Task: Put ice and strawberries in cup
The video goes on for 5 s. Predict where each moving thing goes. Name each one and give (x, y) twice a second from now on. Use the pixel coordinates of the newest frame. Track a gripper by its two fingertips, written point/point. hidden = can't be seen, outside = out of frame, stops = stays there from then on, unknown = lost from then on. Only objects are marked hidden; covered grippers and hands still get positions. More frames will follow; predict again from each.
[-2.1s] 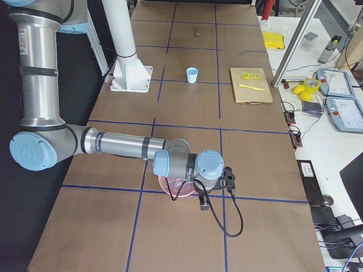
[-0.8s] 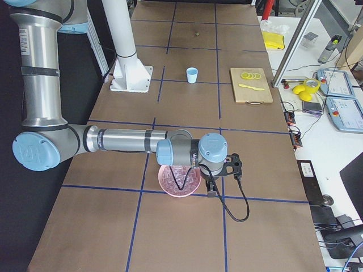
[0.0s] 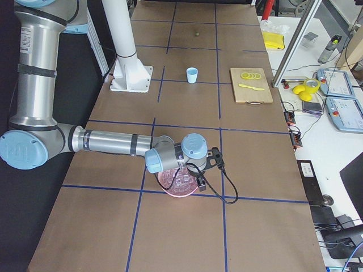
clear ice cube: (191, 185) (191, 185) (191, 185) (191, 185) (191, 185) (191, 185) (191, 185) (194, 171) (198, 154) (201, 134) (202, 104)
robot's right gripper: (195, 169)/(201, 186) (192, 169)/(197, 184) (188, 170)/(193, 182) (186, 171)/(191, 182) (185, 171)/(190, 182) (184, 173)/(188, 183) (183, 173)/(188, 183) (185, 175)/(187, 179) (188, 162)/(190, 165) (202, 129)/(204, 133) (212, 94)/(214, 97)

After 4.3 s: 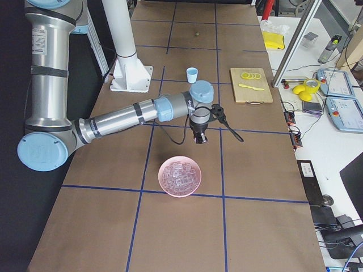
clear ice cube: (200, 143) (201, 114) (202, 84) (198, 74) (193, 70) hidden hidden hidden hidden hidden hidden
robot's right gripper: (196, 140)/(197, 144) (211, 105)/(213, 108) (206, 78)/(206, 81) (195, 69)/(195, 72) (191, 67)/(191, 69) (190, 68)/(191, 70) (190, 66)/(191, 70) (191, 65)/(191, 70) (191, 61)/(192, 70) (195, 60)/(196, 69) (197, 75)/(200, 85)

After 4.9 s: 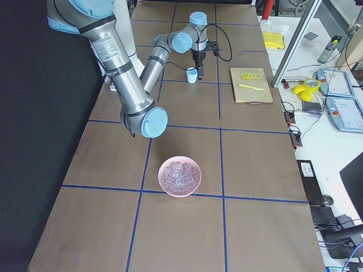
robot's right gripper: (197, 71)/(200, 81) (194, 92)/(199, 103) (187, 118)/(195, 130) (183, 137)/(193, 150) (177, 150)/(188, 162) (175, 157)/(184, 167) (175, 161)/(183, 170) (175, 165)/(182, 173) (175, 166)/(182, 173) stops

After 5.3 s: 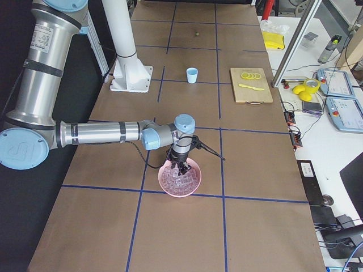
clear ice cube: (175, 176) (175, 176) (175, 176) (175, 176) (175, 176) (176, 172) (179, 164) (192, 139) (199, 108) (200, 84) (197, 78)
robot's right gripper: (173, 168)/(180, 174) (174, 170)/(180, 176) (173, 170)/(179, 176) (172, 172)/(178, 178) (172, 173)/(178, 178) (175, 172)/(177, 175) (178, 163)/(181, 166) (190, 138)/(193, 140) (202, 102)/(204, 105) (198, 79)/(199, 81) (194, 69)/(194, 71)

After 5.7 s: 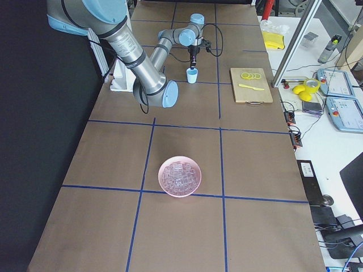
robot's right gripper: (191, 67)/(192, 69) (191, 68)/(191, 70) (190, 68)/(191, 71) (190, 67)/(191, 72) (190, 64)/(191, 72) (192, 62)/(193, 70) (190, 73)/(192, 83) (189, 91)/(193, 101) (187, 111)/(194, 121) (183, 133)/(191, 145) (179, 149)/(187, 163)

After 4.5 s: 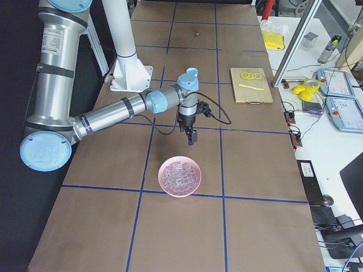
clear ice cube: (179, 186) (179, 186) (179, 186) (179, 186) (179, 186) (179, 186) (179, 186) (179, 186) (179, 186) (180, 180) (181, 174)
robot's right gripper: (183, 132)/(191, 144) (179, 149)/(187, 162) (177, 161)/(186, 175) (176, 166)/(184, 181) (175, 171)/(183, 186) (175, 175)/(182, 188) (175, 178)/(181, 187) (177, 179)/(181, 186) (176, 180)/(180, 187) (176, 181)/(179, 186) (178, 178)/(180, 182)

